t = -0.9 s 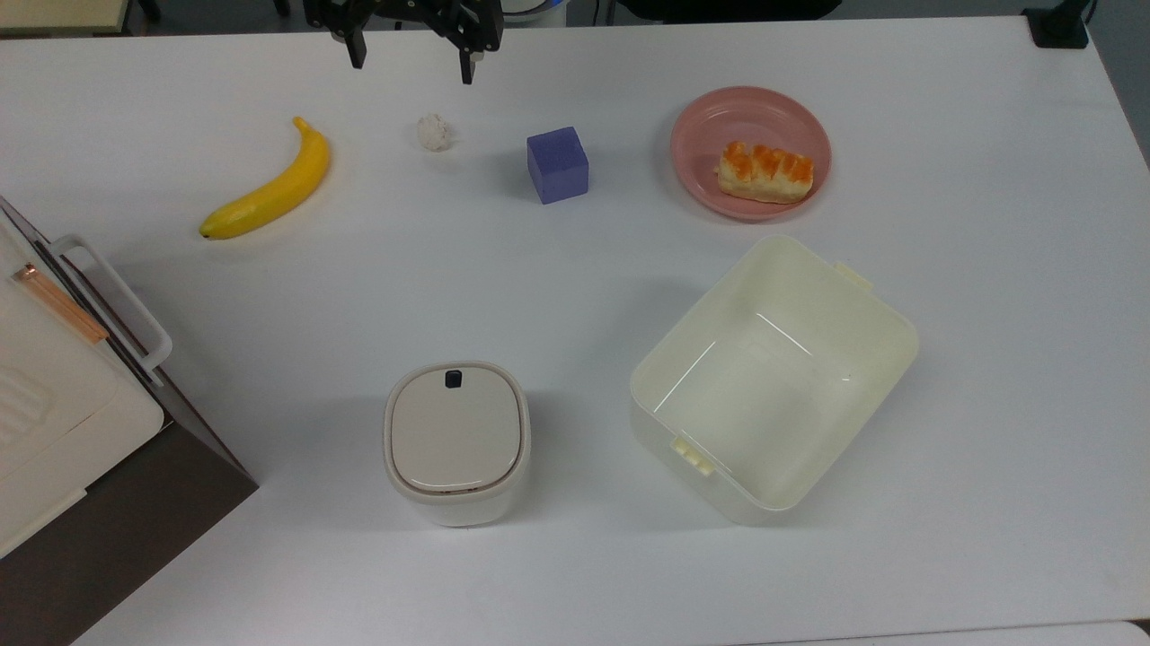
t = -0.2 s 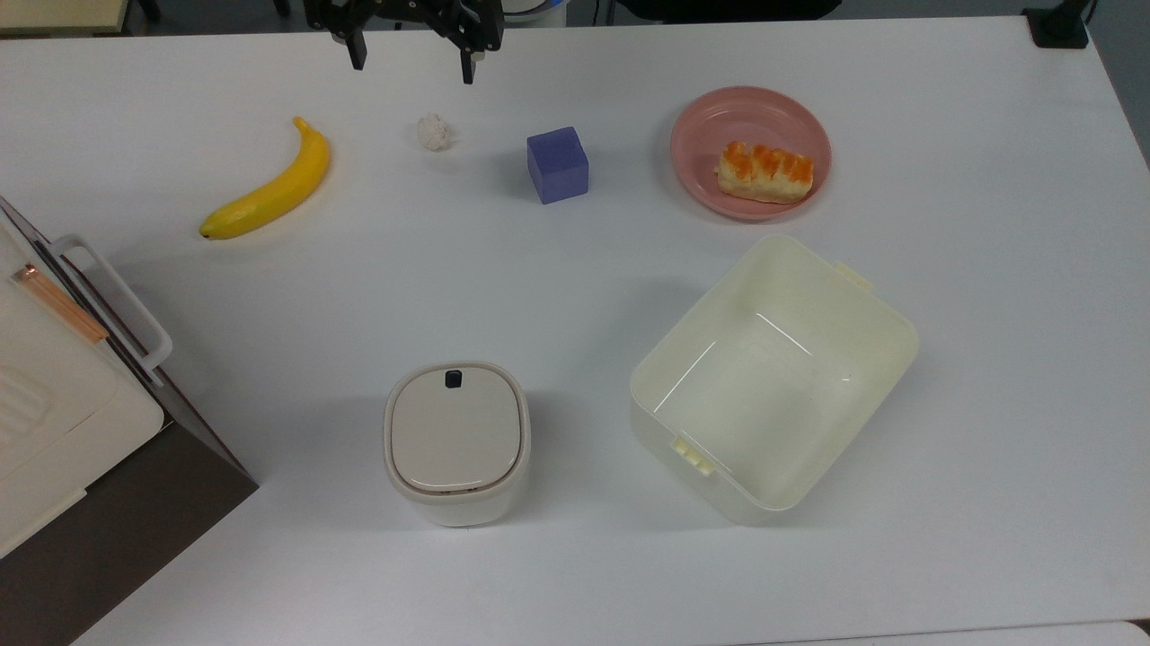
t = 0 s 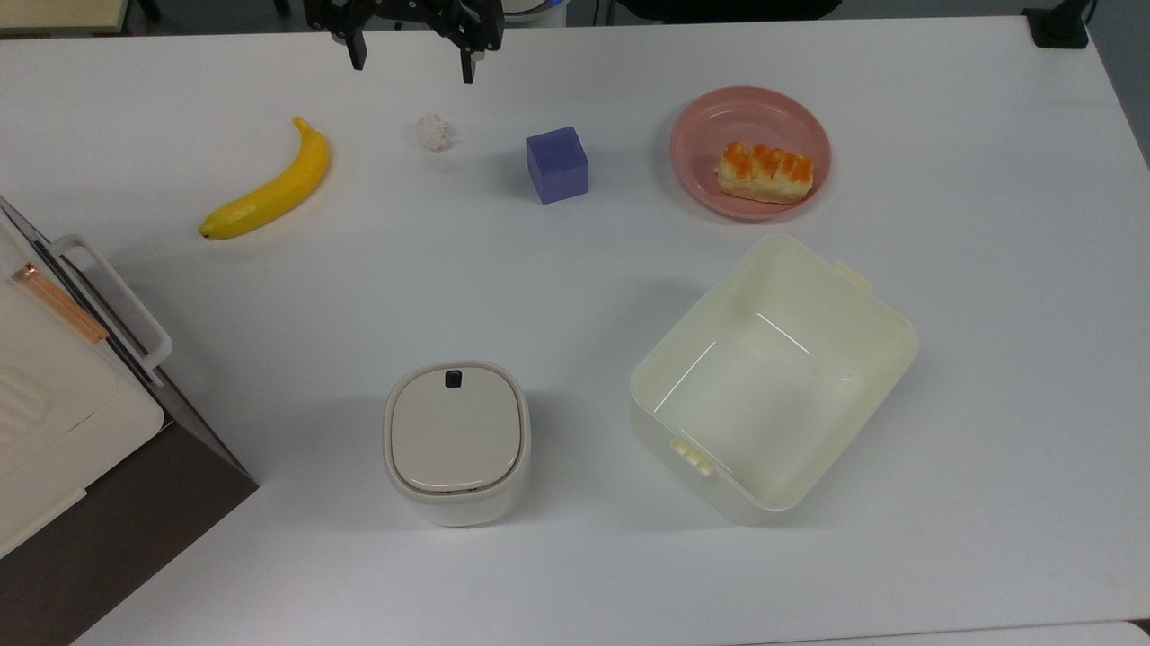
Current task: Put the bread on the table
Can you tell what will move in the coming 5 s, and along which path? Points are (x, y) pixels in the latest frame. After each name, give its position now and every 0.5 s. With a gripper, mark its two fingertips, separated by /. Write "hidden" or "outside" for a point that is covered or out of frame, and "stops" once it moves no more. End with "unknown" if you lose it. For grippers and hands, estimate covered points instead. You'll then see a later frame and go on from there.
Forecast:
toasted bread roll: (765, 174) (765, 174) (765, 174) (765, 174) (765, 174) (765, 174) (765, 174) (765, 173) (771, 163) (695, 159) (579, 163)
gripper: (366, 65)/(465, 76) (378, 71)/(477, 78) (411, 88)/(505, 84) (507, 95)/(584, 71) (672, 73)/(712, 35) (716, 132)/(736, 90) (741, 178)/(754, 134) (737, 175)/(744, 150) (743, 160)/(744, 157) (731, 94)/(733, 91) (539, 145)/(542, 143)

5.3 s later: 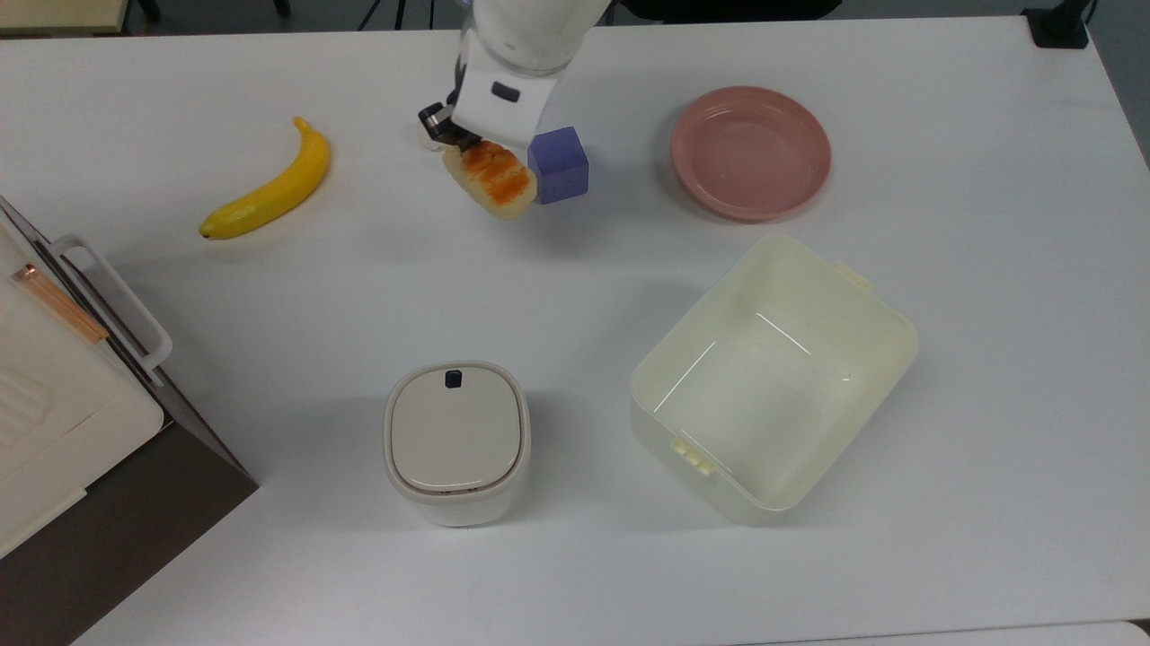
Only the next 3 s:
toasted bread roll: (489, 174) (446, 181) (426, 178) stops
gripper: (467, 147)/(470, 146) (429, 159)/(469, 144) (395, 123)/(486, 114) (358, 40)/(459, 46) (359, 60)/(463, 72) (371, 69)/(473, 81) (379, 75)/(480, 86)

